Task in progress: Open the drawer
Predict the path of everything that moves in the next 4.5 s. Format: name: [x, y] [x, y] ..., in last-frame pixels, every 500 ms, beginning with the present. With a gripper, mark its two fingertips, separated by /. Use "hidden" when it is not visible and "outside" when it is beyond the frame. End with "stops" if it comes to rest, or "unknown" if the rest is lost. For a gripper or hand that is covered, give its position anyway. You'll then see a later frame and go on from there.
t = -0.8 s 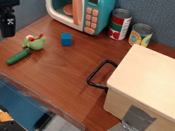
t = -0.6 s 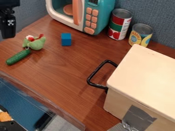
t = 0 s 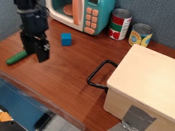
wooden drawer with red front and black handle: [143, 90] [143, 90] [143, 90] [143, 90] [143, 90] [138, 87] [125, 82] [114, 77] [104, 74] [103, 73]
black robot gripper: [31, 54]/[44, 61] [56, 59]/[71, 65] [75, 68]/[91, 74] [88, 78]/[105, 85] [91, 81]/[100, 84] [87, 77]/[91, 78] [75, 71]/[80, 73] [65, 68]/[69, 70] [56, 65]/[60, 67] [52, 56]/[62, 58]

